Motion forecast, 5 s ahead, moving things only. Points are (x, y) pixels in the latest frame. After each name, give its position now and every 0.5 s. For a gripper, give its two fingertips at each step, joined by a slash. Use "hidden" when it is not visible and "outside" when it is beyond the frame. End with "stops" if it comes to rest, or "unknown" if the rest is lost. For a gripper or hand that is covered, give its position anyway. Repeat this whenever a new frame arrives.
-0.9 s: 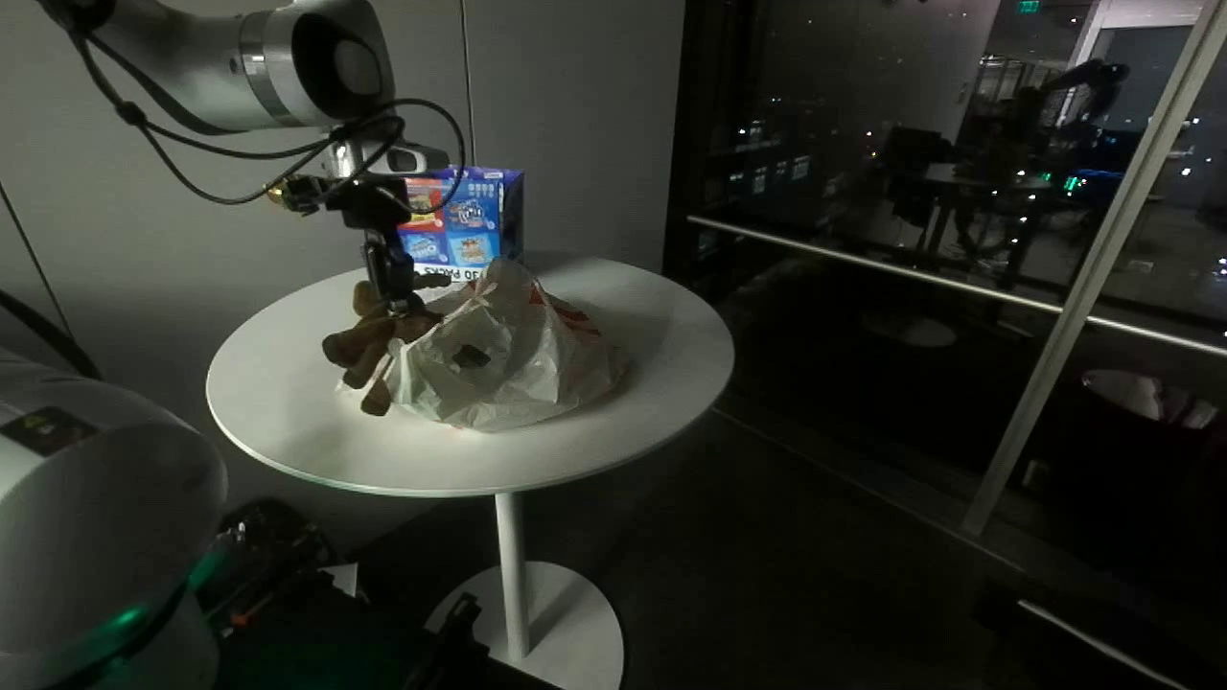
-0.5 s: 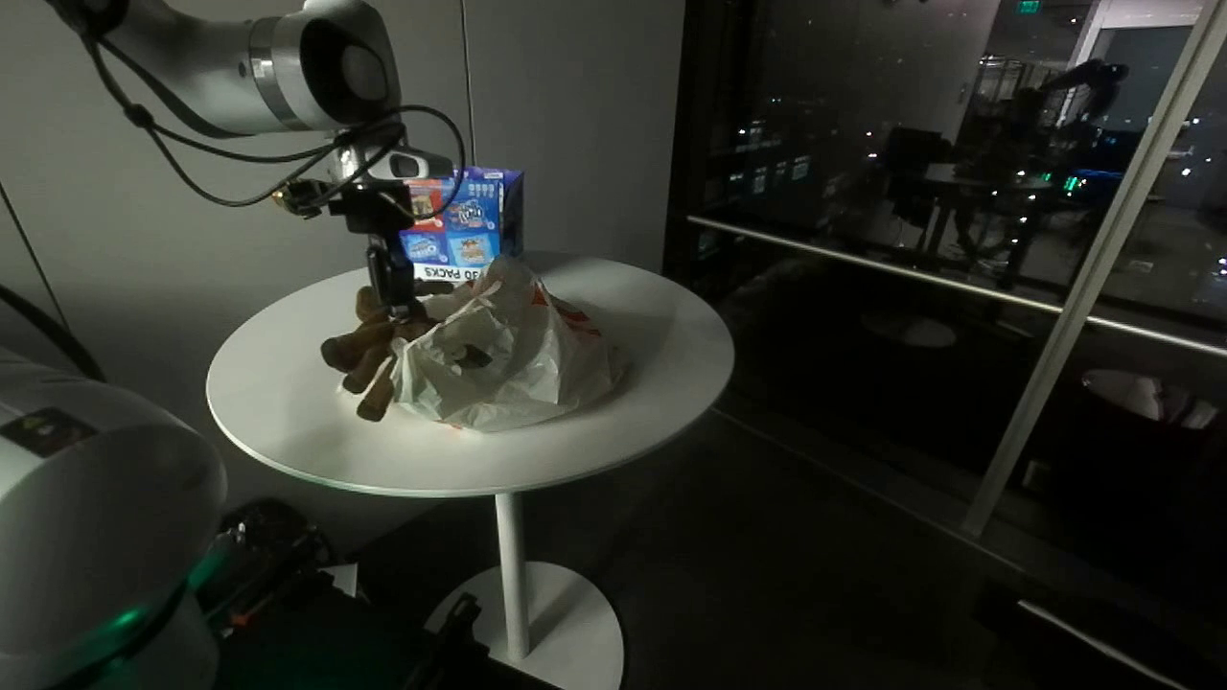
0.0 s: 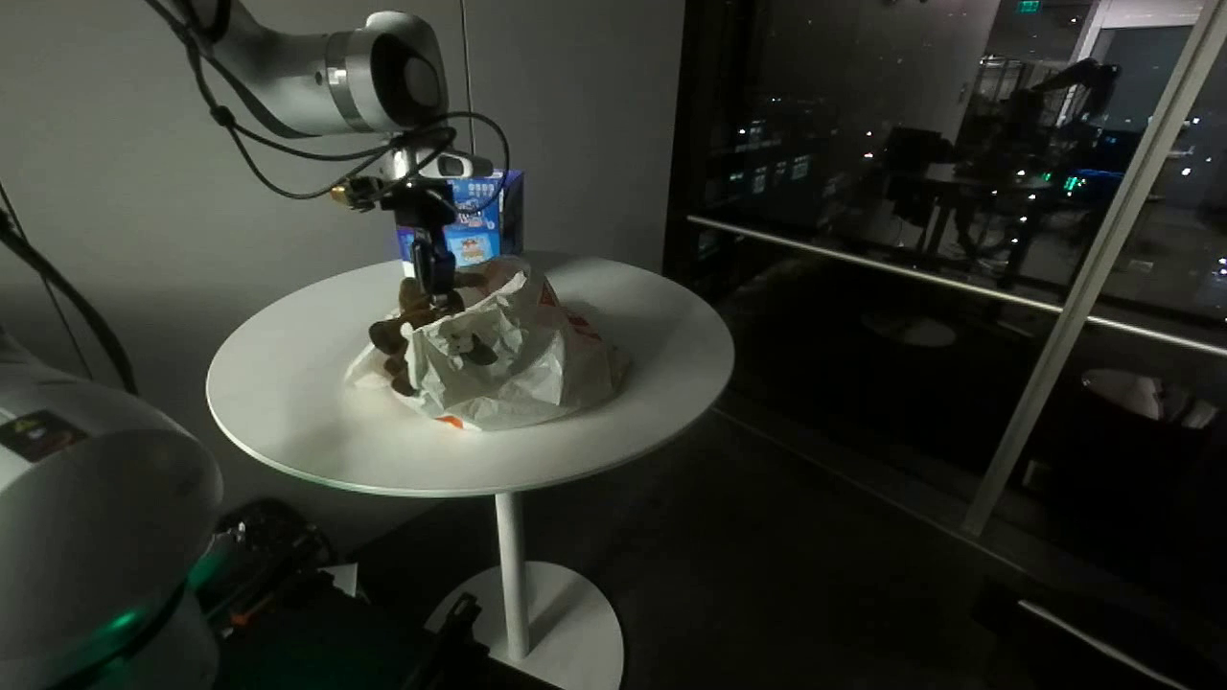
brown plush toy: (426, 333) (472, 335) hidden (466, 335) stops
gripper: (443, 320)/(440, 318) (496, 319)/(493, 319) (506, 339)/(498, 338) (498, 305)/(473, 306) (431, 250)/(401, 251) (372, 226)/(341, 226) (372, 231)/(341, 231) (377, 237)/(344, 235) (388, 245)/(357, 242) (397, 271)/(367, 264) (410, 314)/(380, 304)

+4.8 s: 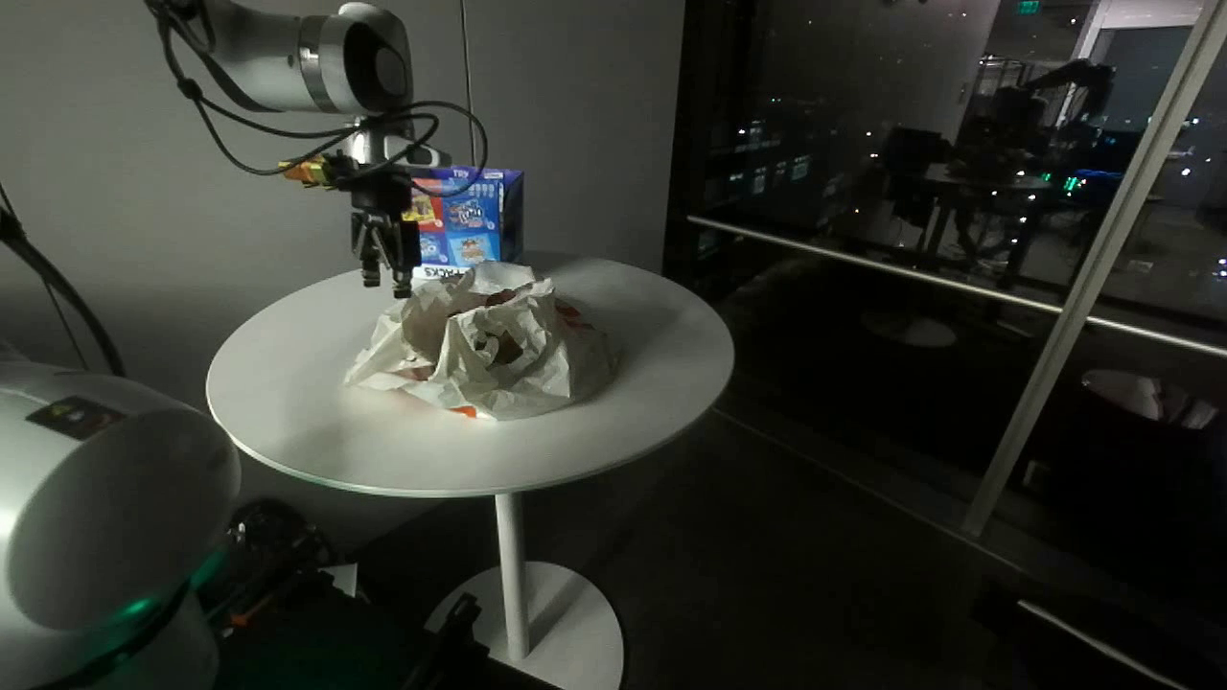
white plastic bag with orange print: (483, 349) (483, 349) (483, 349) (483, 349) (483, 349) (479, 331) (475, 312) (470, 309) (470, 324) (477, 337) (477, 337)
gripper: (405, 298)/(375, 288) (428, 325)/(396, 318) (440, 334)/(408, 327) (434, 338)/(421, 335) (429, 332)/(427, 332) (409, 264)/(406, 263) (384, 197)/(380, 196) (370, 193)/(366, 193) (383, 231)/(351, 224) (384, 208)/(342, 196) (375, 256)/(340, 238)

